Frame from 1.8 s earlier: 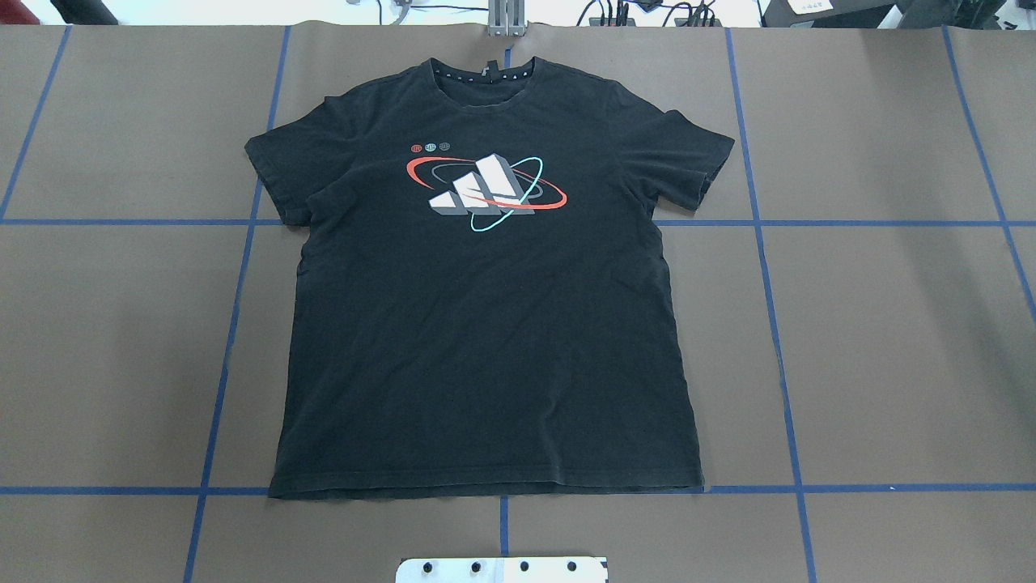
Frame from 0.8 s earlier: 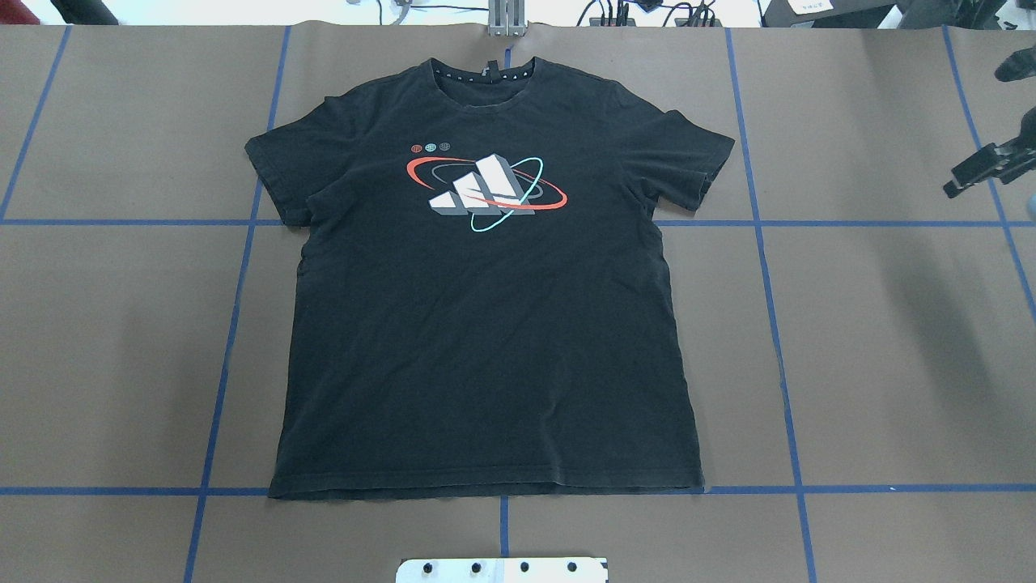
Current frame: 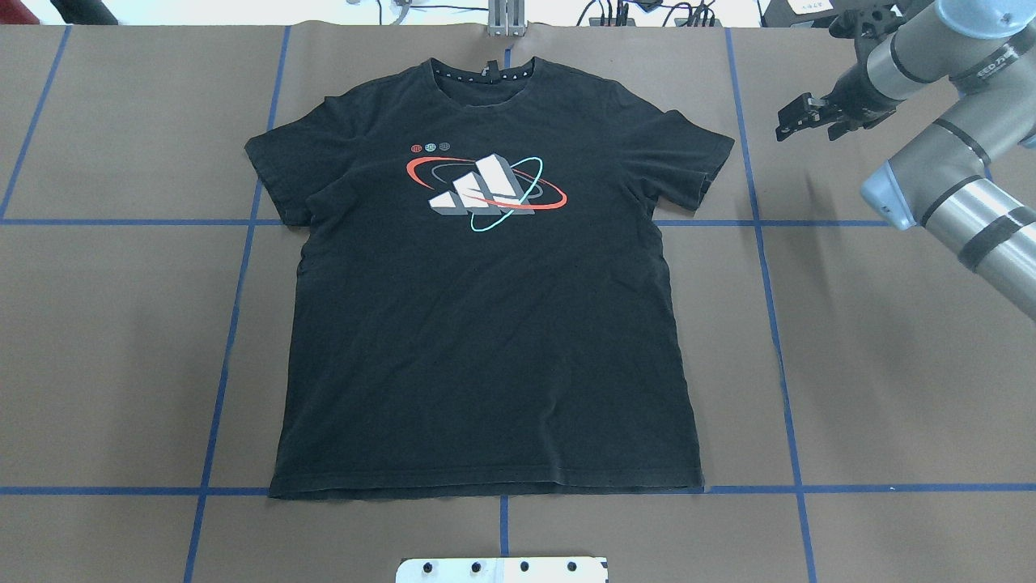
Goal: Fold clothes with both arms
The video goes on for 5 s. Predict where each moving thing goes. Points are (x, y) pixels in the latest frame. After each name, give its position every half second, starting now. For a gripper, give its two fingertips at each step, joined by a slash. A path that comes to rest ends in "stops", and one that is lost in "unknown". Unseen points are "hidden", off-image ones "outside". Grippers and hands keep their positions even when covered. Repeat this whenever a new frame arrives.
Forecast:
robot's left gripper: outside outside outside outside outside outside outside outside outside outside outside/(23, 107)
robot's right gripper: (780, 137)/(828, 136) (746, 139)/(793, 142) (731, 143)/(774, 144) (719, 138)/(759, 138) (714, 140)/(749, 141) (728, 140)/(729, 140) (691, 119)/(691, 119) (611, 126)/(611, 127) (556, 134)/(556, 134) (546, 135)/(547, 135) (530, 137)/(569, 150)

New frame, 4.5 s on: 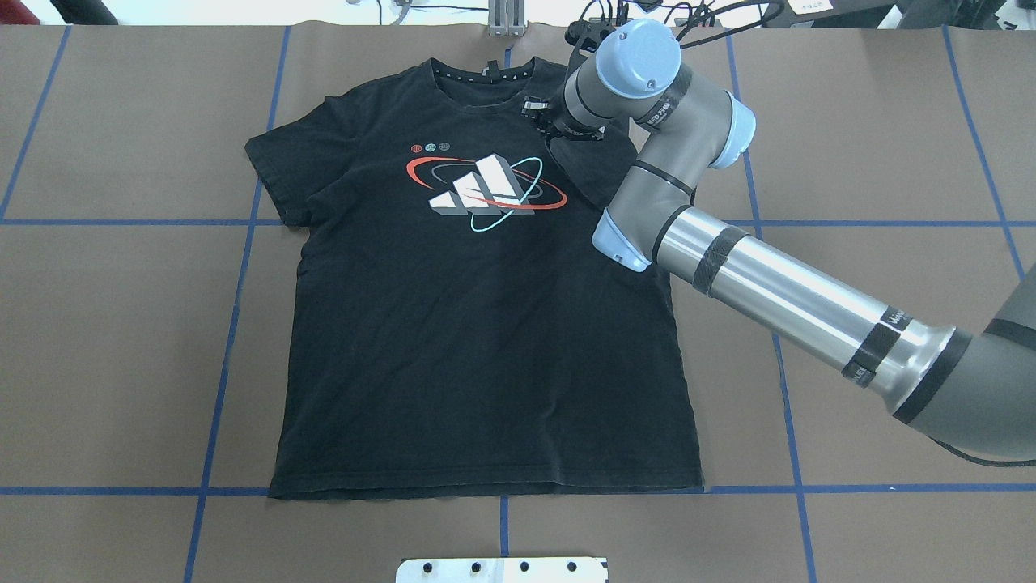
robot's left gripper: outside outside/(8, 108) (98, 80)/(145, 93) (185, 104)/(225, 111) (205, 127)/(239, 132) (217, 132)/(249, 134) (240, 138)/(268, 139) (245, 144)/(264, 145) (244, 146)/(261, 147) (251, 146)/(255, 146) (275, 124)/(276, 124)
robot's right gripper: (546, 135)/(547, 136) (530, 135)/(565, 146) (563, 170)/(615, 187) (621, 199)/(673, 217) (632, 206)/(685, 224) stops

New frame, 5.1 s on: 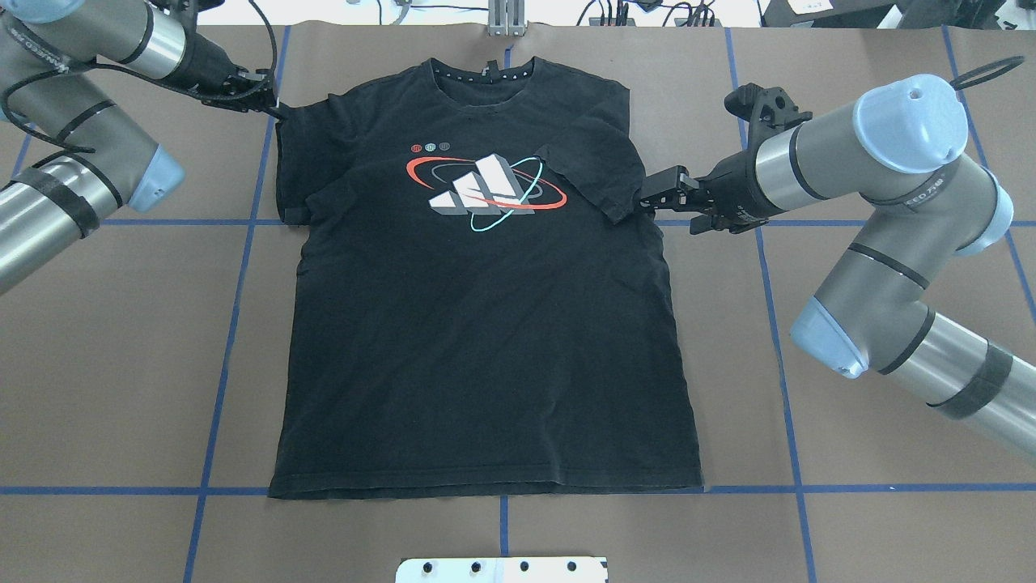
robot's left gripper: (287, 116)/(288, 116) (350, 106)/(350, 106) (382, 109)/(383, 109) (395, 116)/(397, 115) (388, 119)/(426, 105) (352, 149)/(399, 130) (320, 168)/(366, 150) (313, 171)/(359, 153) stops
robot's right gripper: (637, 210)/(689, 228) (639, 211)/(691, 229) (641, 214)/(693, 230) (643, 216)/(694, 232) (642, 212)/(693, 231) (620, 225)/(670, 262) (614, 336)/(668, 381) (653, 434)/(699, 482) (682, 463)/(719, 503) stops

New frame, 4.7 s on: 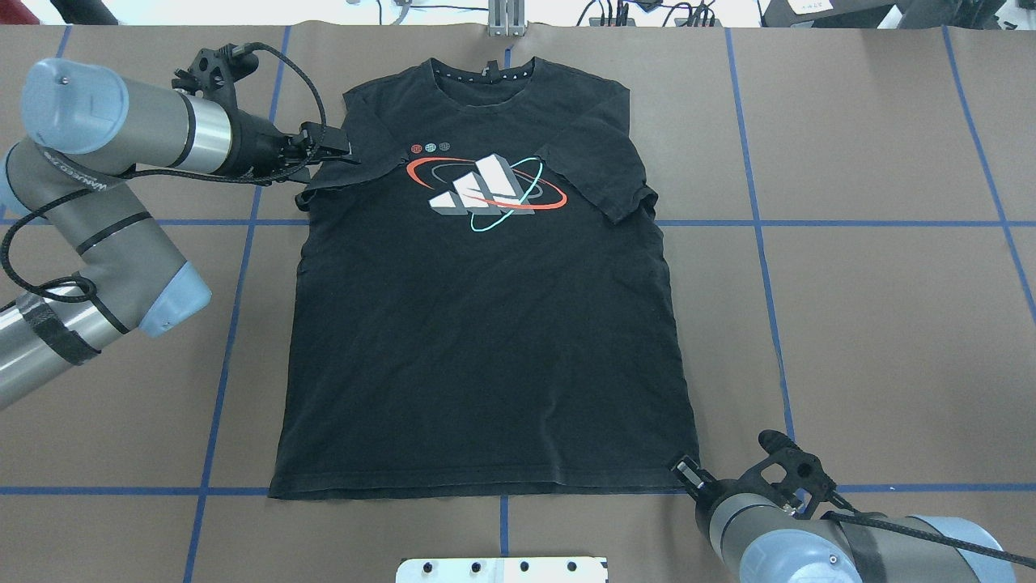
black printed T-shirt: (487, 288) (487, 288) (487, 288) (487, 288) (494, 294) (501, 301) stops
robot's left gripper: (312, 176)/(358, 158) (311, 178)/(357, 161) (310, 179)/(356, 162) (310, 178)/(355, 161) (323, 197)/(369, 180) (308, 312)/(354, 292) (297, 415)/(349, 390) (273, 481)/(330, 455) (265, 516)/(312, 494) (269, 525)/(309, 507) (271, 525)/(307, 508)
robot's right gripper: (685, 469)/(719, 502) (685, 470)/(719, 502) (687, 472)/(716, 498) (700, 479)/(704, 483) (719, 476)/(719, 476) (729, 505)/(729, 506) (736, 517)/(736, 517) stops

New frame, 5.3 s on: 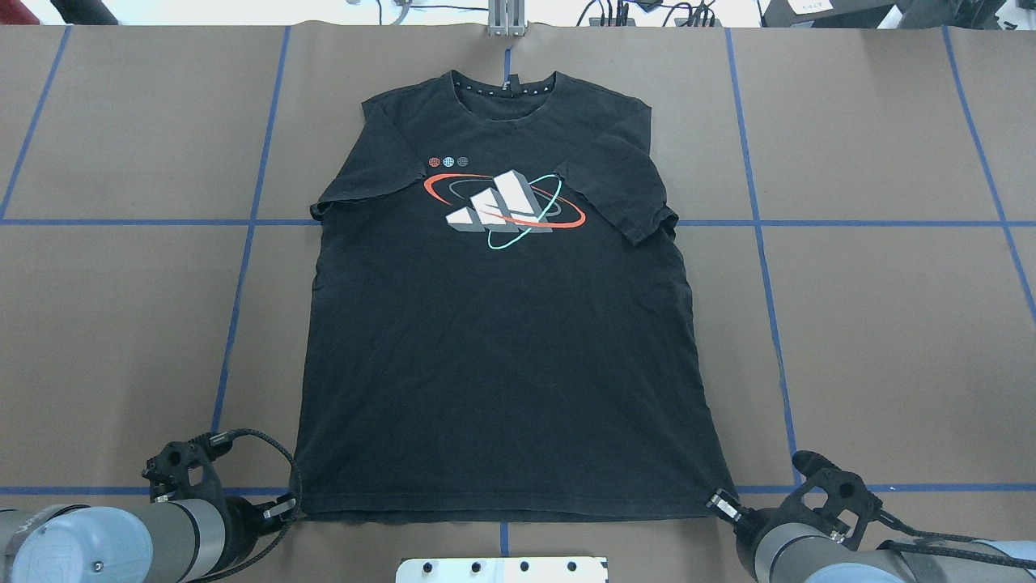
black printed T-shirt: (505, 308) (505, 308) (505, 308) (506, 315) (506, 305) (504, 254) (502, 220) (501, 210) (493, 204) (483, 199) (476, 194)
robot's left gripper: (274, 524)/(304, 510) (280, 521)/(300, 512) (292, 518)/(293, 517) (296, 535)/(297, 534) (296, 508)/(297, 508) (287, 319)/(288, 319) (267, 205)/(267, 205) (278, 172)/(279, 172) (287, 144)/(288, 144) (278, 131)/(279, 130) (276, 129)/(277, 129)
robot's right gripper: (737, 514)/(737, 514) (736, 513)/(737, 514) (737, 513)/(737, 514) (740, 519)/(740, 519) (739, 484)/(739, 485) (712, 323)/(712, 324) (740, 208)/(740, 208) (727, 162)/(728, 162) (690, 140)/(690, 140) (675, 127)/(675, 128) (674, 123)/(674, 123)

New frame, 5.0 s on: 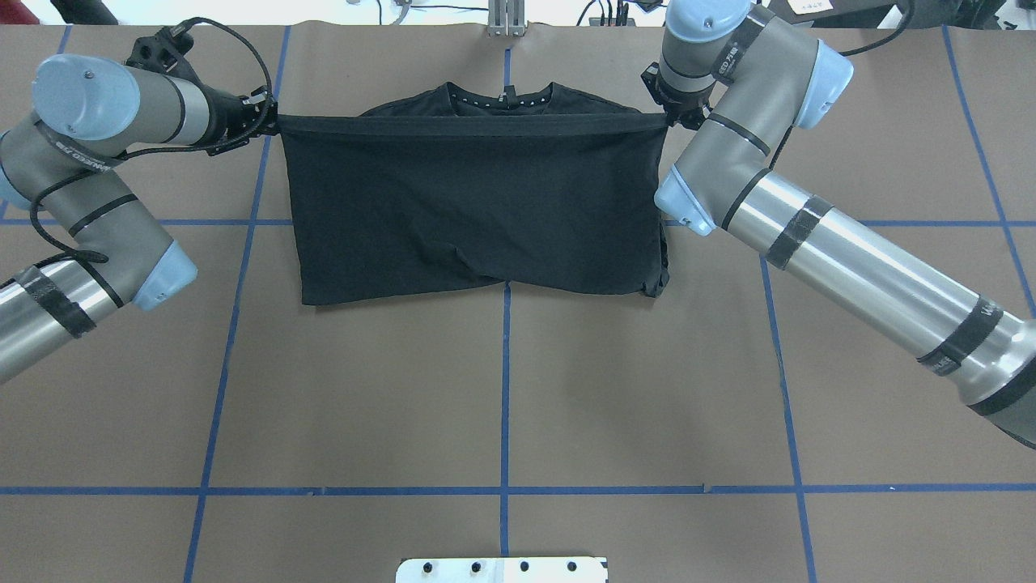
black printed T-shirt: (476, 194) (473, 193) (474, 194) (474, 194) (474, 194) (474, 194) (474, 194) (480, 197) (489, 202) (510, 228) (539, 272)
robot's left gripper: (276, 129)/(276, 129) (274, 127)/(275, 126) (268, 127)/(271, 125) (244, 125)/(278, 95) (246, 120)/(285, 84) (248, 117)/(287, 80) (248, 118)/(288, 81) (248, 119)/(288, 83) (249, 120)/(289, 84) (253, 117)/(293, 81) (261, 114)/(301, 77)
robot's right gripper: (674, 122)/(674, 123) (660, 113)/(660, 113) (658, 117)/(660, 119) (655, 121)/(676, 140) (647, 197)/(677, 224) (636, 251)/(664, 277) (637, 266)/(661, 287) (652, 280)/(658, 286) (660, 284)/(661, 285) (696, 326)/(697, 327) (679, 475)/(680, 476)

